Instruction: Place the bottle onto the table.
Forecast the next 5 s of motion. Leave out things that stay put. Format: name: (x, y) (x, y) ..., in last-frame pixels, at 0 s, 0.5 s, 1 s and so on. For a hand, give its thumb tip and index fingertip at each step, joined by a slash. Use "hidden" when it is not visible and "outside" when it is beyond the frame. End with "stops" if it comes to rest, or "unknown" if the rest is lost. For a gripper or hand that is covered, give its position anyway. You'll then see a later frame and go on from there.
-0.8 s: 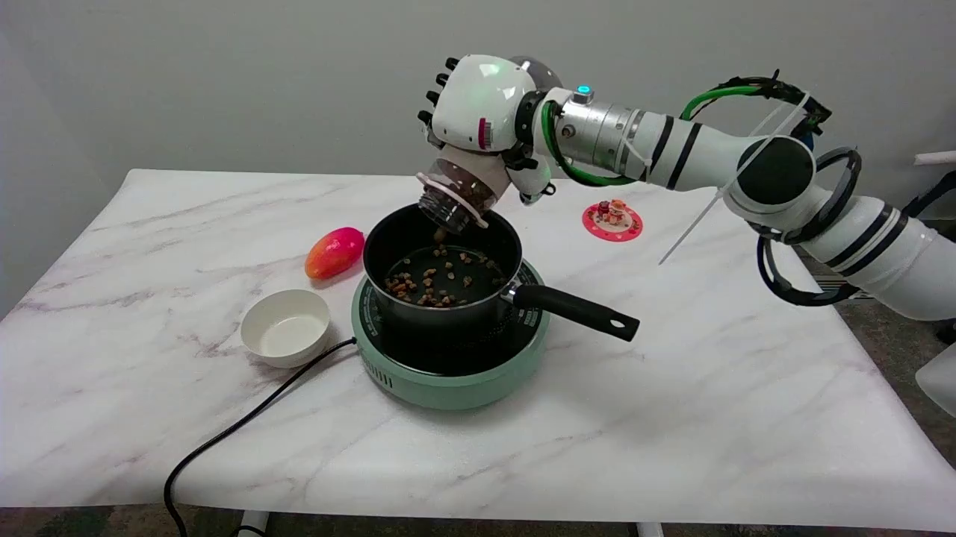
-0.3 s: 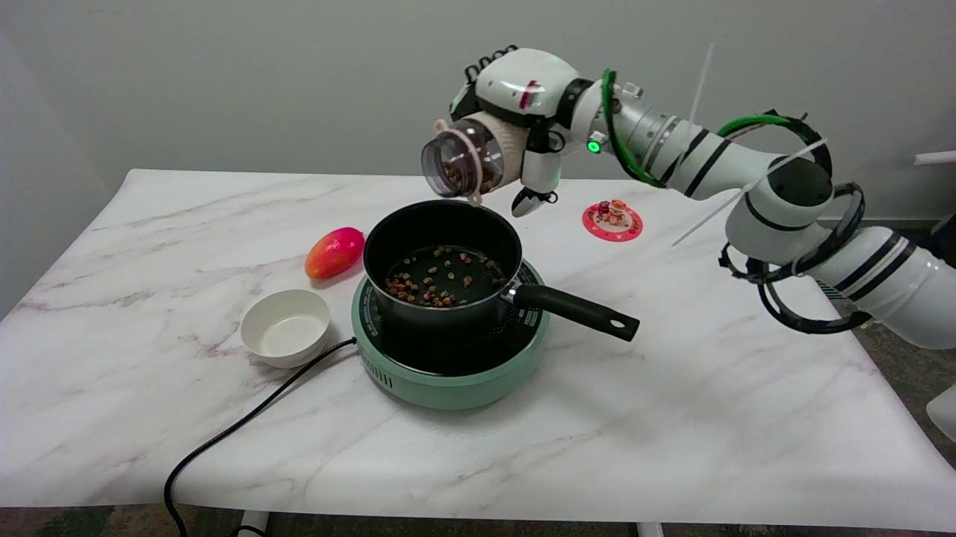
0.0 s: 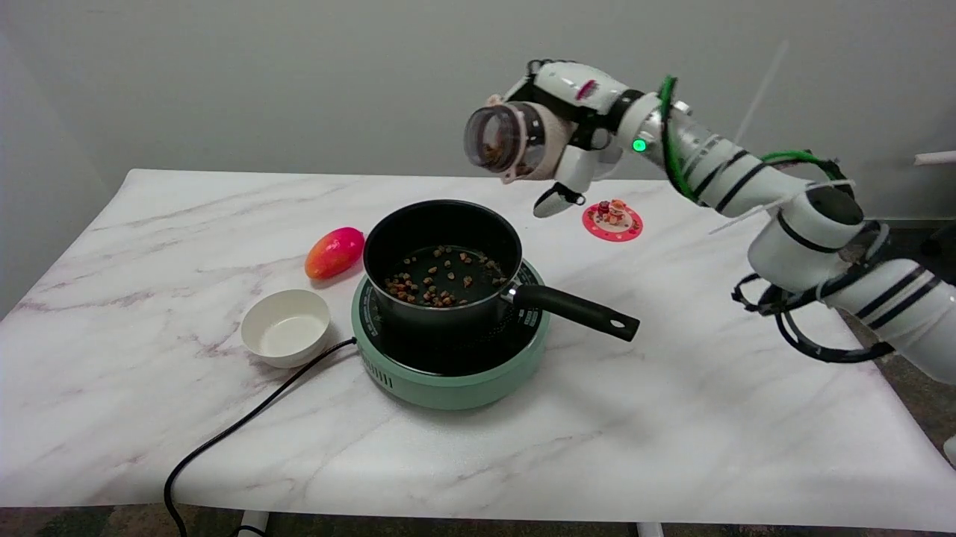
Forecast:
clear bottle with beige sleeve: (548, 143) (648, 172) (731, 195) (727, 199) (700, 210) (679, 221) (672, 233) (673, 241) stops
white five-fingered robot hand: (538, 212)/(508, 107) (622, 227)/(609, 146) (693, 234)/(695, 175) (687, 223)/(697, 172) (663, 229)/(675, 182) (640, 244)/(654, 198) (633, 256)/(648, 210) (637, 261)/(649, 214) (657, 272)/(671, 207) (684, 291)/(707, 195) (738, 300)/(751, 210)

